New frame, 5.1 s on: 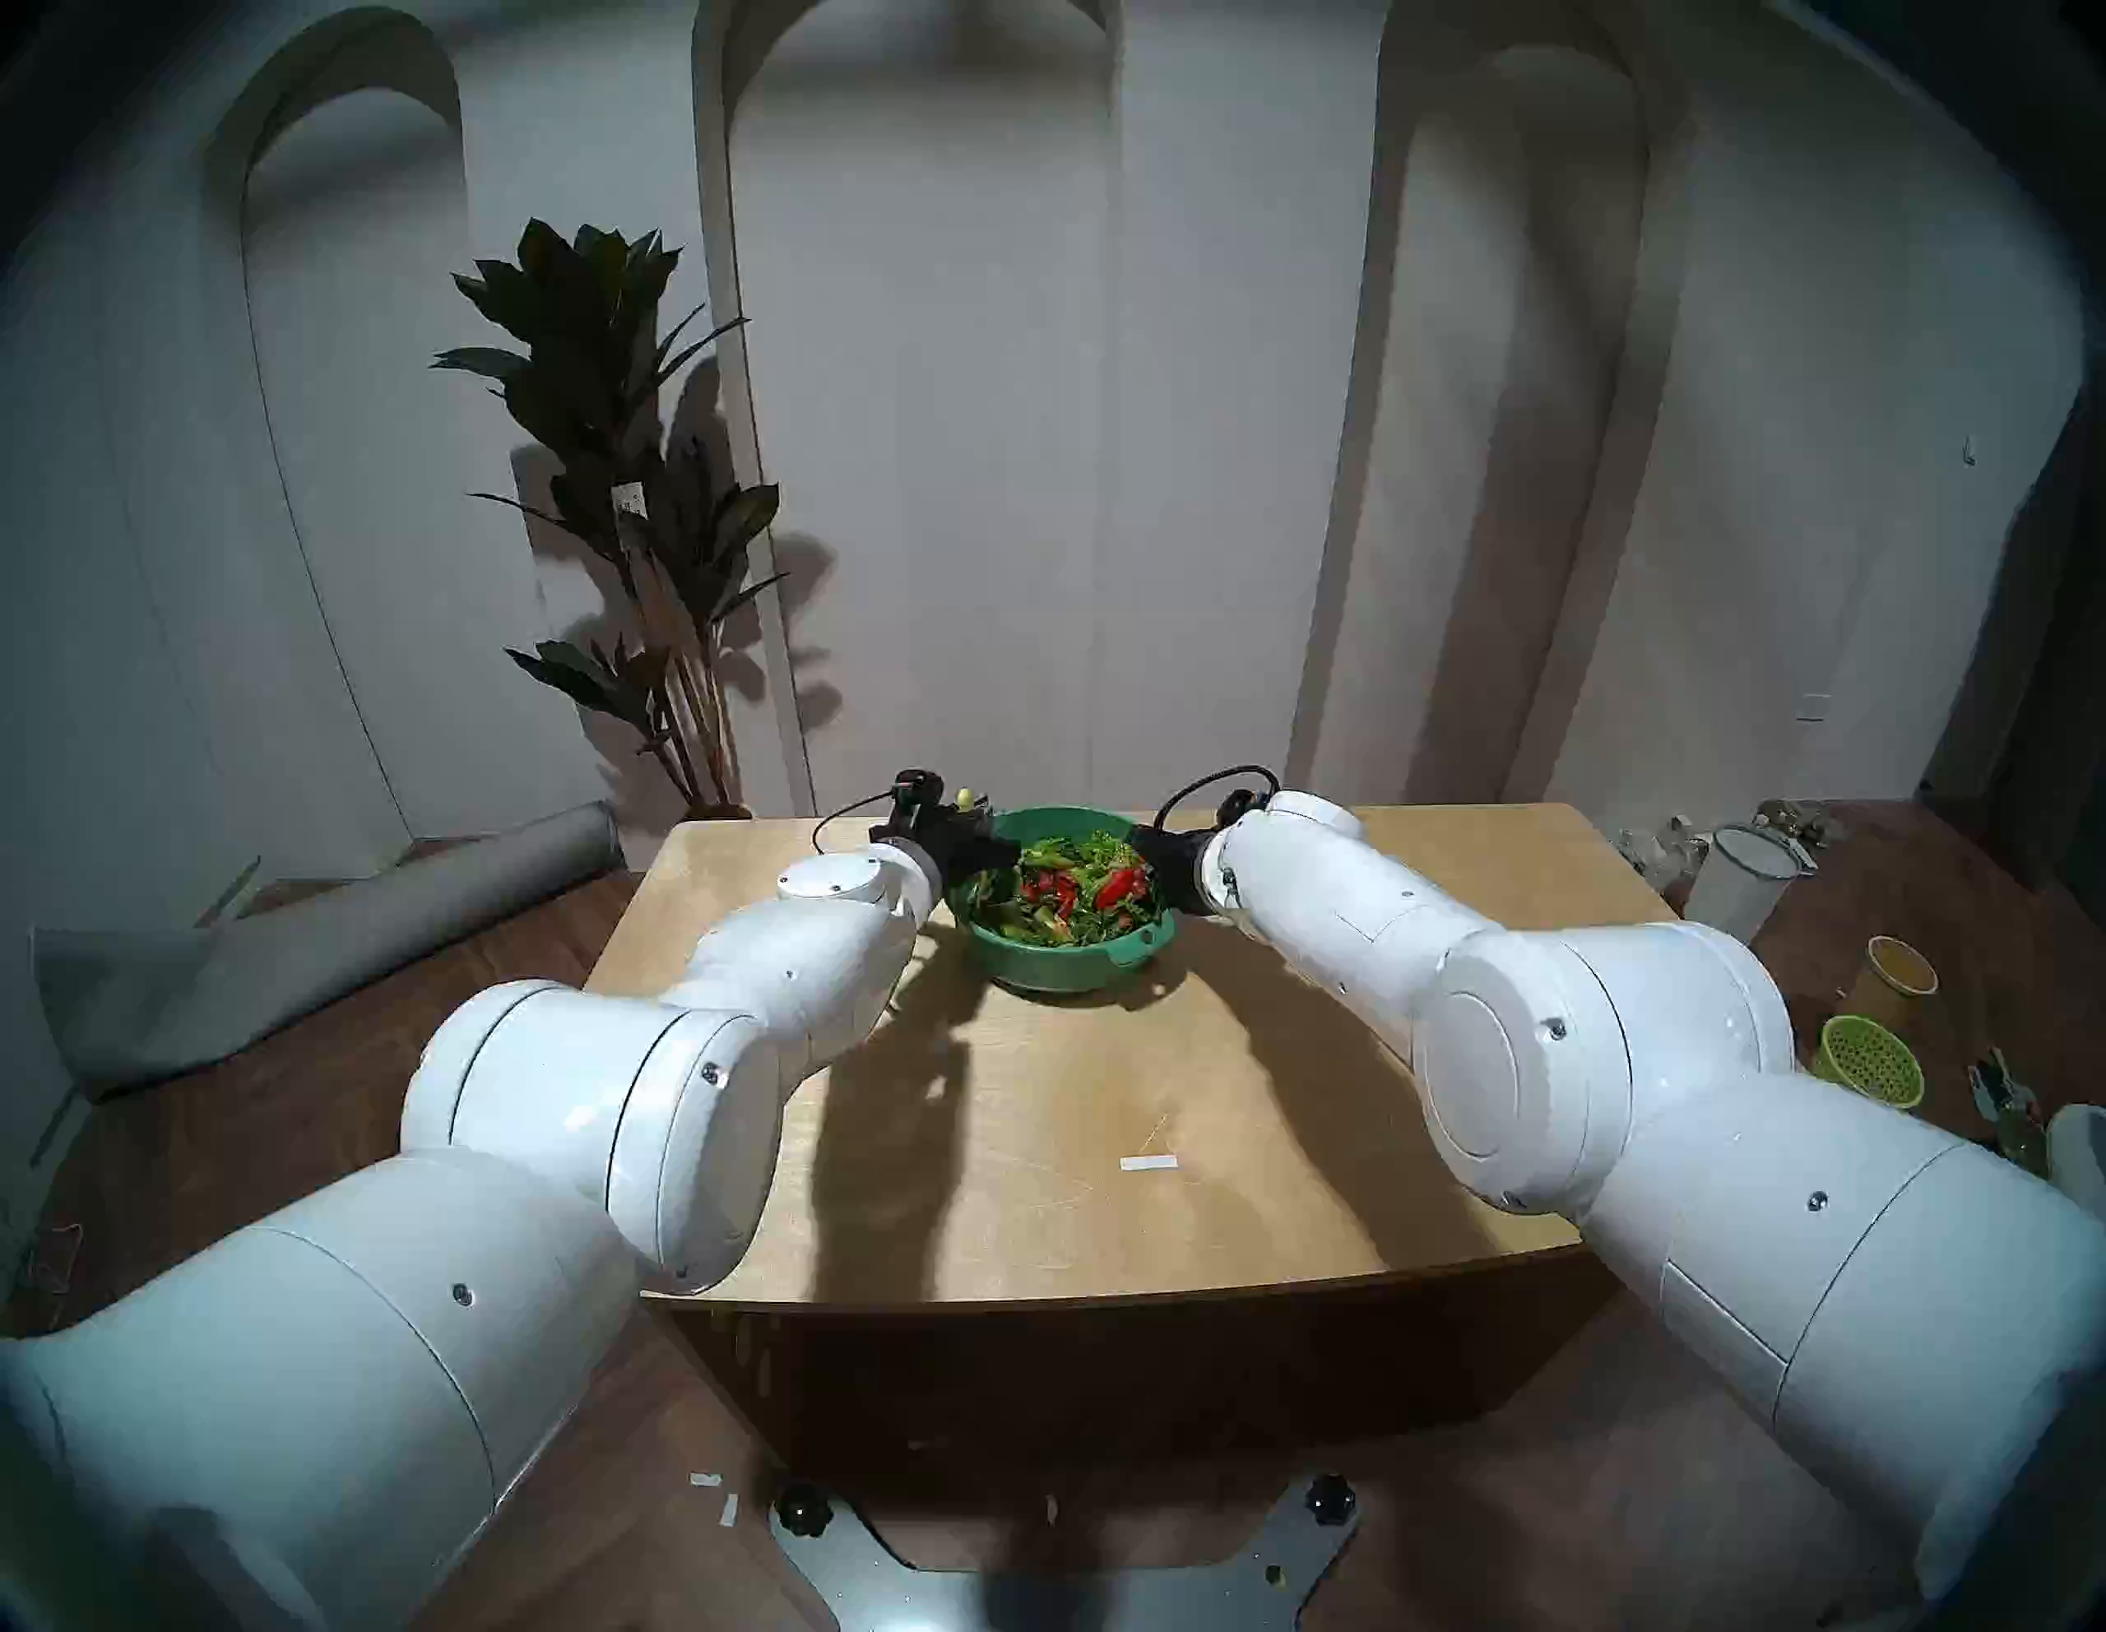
yellow-green utensil: [981, 855] [967, 861] [977, 862] [1002, 867] [1028, 874] [1024, 855] [1013, 830] [1003, 805] [976, 828] [965, 846] [985, 840]
robot's left gripper: [976, 805]/[978, 805] [957, 814]/[959, 814] [972, 816]/[974, 816] [998, 827]/[1000, 827] [1023, 839]/[1025, 839] [1065, 838]/[1067, 838] [1079, 757]/[1082, 757] [1028, 728]/[1030, 728] [955, 788]/[957, 788] [966, 775]/[968, 775] [990, 778]/[992, 777]

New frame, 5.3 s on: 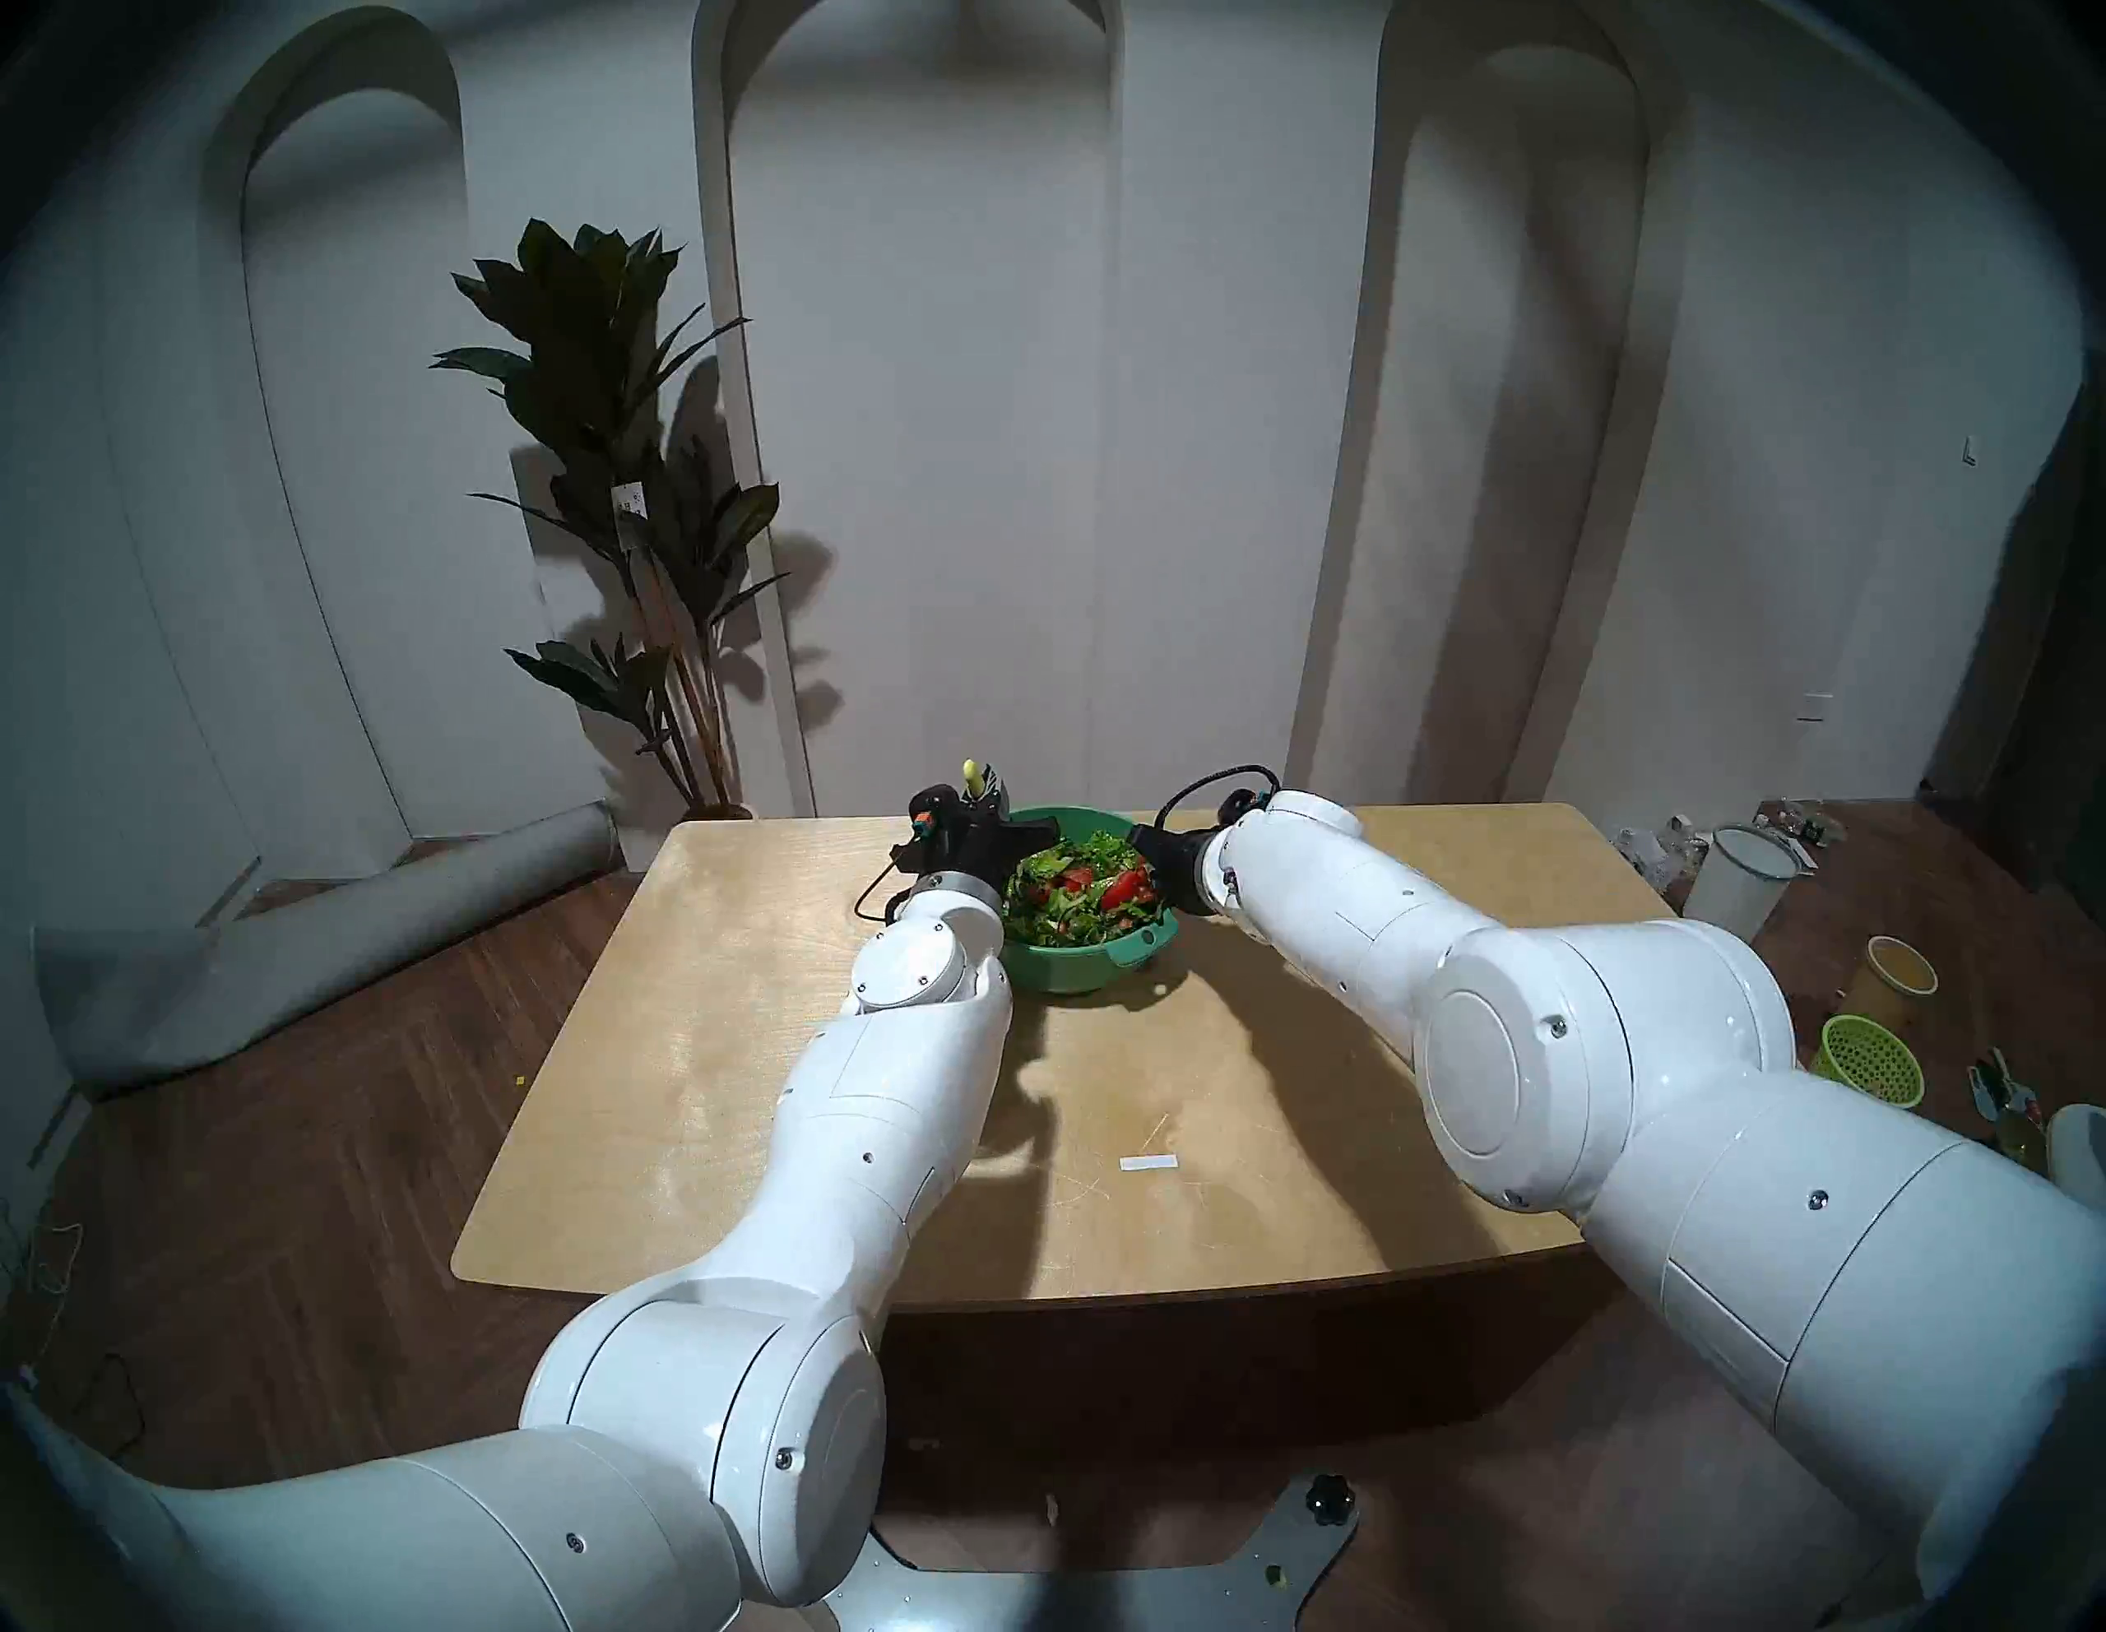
yellow-green utensil: [997, 836] [984, 885] [997, 895] [1043, 905] hidden hidden hidden hidden hidden hidden hidden
robot's left gripper: [980, 774]/[982, 773] [953, 843]/[955, 843] [974, 859]/[977, 858] [1015, 889]/[1018, 888] [1009, 902]/[1012, 902] [967, 857]/[970, 856] [941, 791]/[944, 789] [957, 824]/[960, 823] [982, 833]/[984, 832] [1003, 859]/[1006, 858] [1023, 860]/[1026, 860]

